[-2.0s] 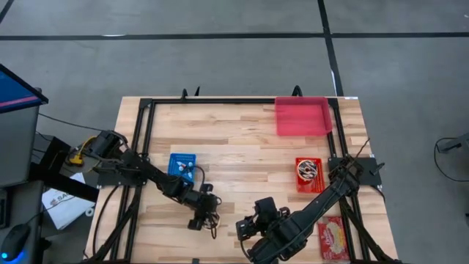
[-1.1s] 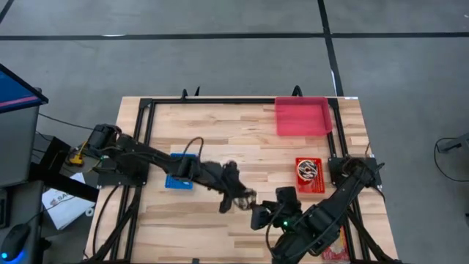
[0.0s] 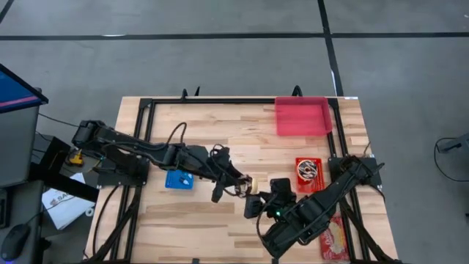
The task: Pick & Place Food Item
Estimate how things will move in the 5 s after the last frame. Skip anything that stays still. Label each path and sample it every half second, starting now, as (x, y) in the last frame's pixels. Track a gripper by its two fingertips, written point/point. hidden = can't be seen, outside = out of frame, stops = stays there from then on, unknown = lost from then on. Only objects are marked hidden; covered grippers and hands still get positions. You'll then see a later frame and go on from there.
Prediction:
chocolate-striped donut: (248, 186) (245, 189) (246, 186) (245, 185) (241, 183) (254, 198) hidden (313, 176) hidden hidden hidden
robot's left gripper: (247, 179)/(246, 183) (247, 184)/(247, 187) (248, 182)/(248, 185) (243, 177)/(243, 181) (236, 171)/(235, 181) (214, 146)/(214, 157) (205, 147)/(205, 159) (200, 148)/(200, 158) (211, 150)/(212, 160) (214, 150)/(215, 161) (214, 153)/(215, 163)
robot's right gripper: (247, 193)/(260, 192) (244, 188)/(257, 187) (245, 188)/(255, 187) (249, 187)/(253, 187) (241, 183)/(246, 182) (254, 200)/(258, 197) (257, 186)/(259, 181) (302, 174)/(304, 170) (313, 177)/(314, 173) (311, 183)/(312, 179) (309, 184)/(309, 179)

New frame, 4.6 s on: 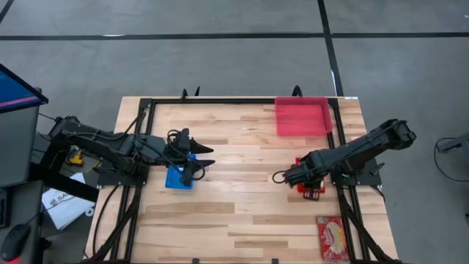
robot's left gripper: (214, 150)/(215, 160) (214, 153)/(215, 163) (214, 154)/(215, 164) (199, 157)/(200, 167) (189, 147)/(189, 156) (198, 153)/(196, 162) (211, 167)/(207, 177) (212, 172)/(208, 183) (221, 181)/(216, 193) stops
robot's right gripper: (311, 183)/(312, 178) (309, 184)/(310, 179) (310, 180)/(315, 171) (293, 174)/(299, 170) (291, 164)/(295, 161) (302, 202)/(308, 198) (322, 227)/(326, 219) (320, 222)/(321, 213) (323, 225)/(324, 215) (326, 231)/(326, 224) (329, 224)/(329, 223)

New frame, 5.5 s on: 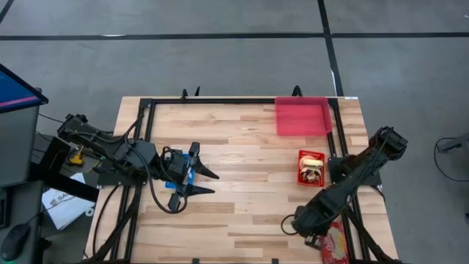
red snack packet: (334, 243) (334, 243) (334, 243) (334, 243) (334, 243) (333, 243) (329, 242) (325, 241) hidden (255, 118) (278, 106)
robot's left gripper: (219, 179)/(215, 192) (218, 182)/(214, 195) (218, 181)/(214, 194) (219, 178)/(216, 191) (218, 178)/(213, 190) (207, 166)/(202, 178) (206, 166)/(202, 178) (206, 165)/(202, 177) (207, 162)/(204, 174) (173, 140)/(170, 151) (166, 125)/(167, 135)
robot's right gripper: (322, 234)/(322, 234) (281, 253)/(281, 253) (324, 233)/(325, 233) (320, 243)/(330, 242) (318, 234)/(326, 235) (320, 233)/(328, 233) (325, 233)/(328, 233) (304, 225)/(305, 225) (245, 169)/(245, 169) (248, 115)/(248, 115) (275, 98)/(275, 98)

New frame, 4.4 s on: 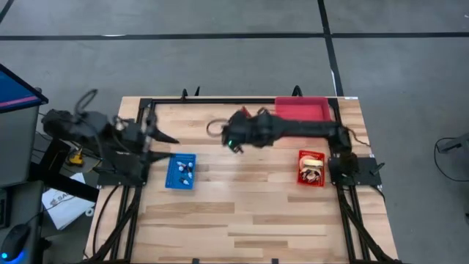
red snack packet: (248, 122) (274, 106) (289, 110) (303, 115) (302, 116) (296, 115) stops
robot's left gripper: (184, 146)/(181, 158) (166, 130)/(165, 141) (173, 111)/(177, 120) (185, 109)/(190, 117) (187, 111)/(191, 120) (179, 114)/(183, 122) (163, 122)/(165, 130) (181, 139)/(181, 145) (182, 145)/(182, 150) (186, 149)/(186, 154) (189, 152)/(189, 156)
robot's right gripper: (244, 126)/(244, 126) (263, 100)/(263, 100) (302, 94)/(302, 94) (304, 104)/(304, 104) (296, 106)/(297, 104) (293, 102)/(297, 100) (294, 106)/(295, 104) (290, 114)/(291, 112) (288, 124)/(290, 122) (280, 144)/(282, 142) (244, 161)/(247, 155)

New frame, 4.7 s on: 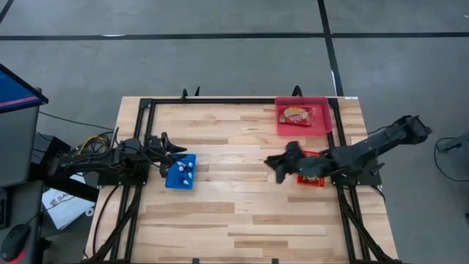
robot's right gripper: (265, 161)/(268, 158) (235, 138)/(237, 132) (274, 142)/(274, 136) (289, 148)/(289, 142) (294, 153)/(294, 147) stops

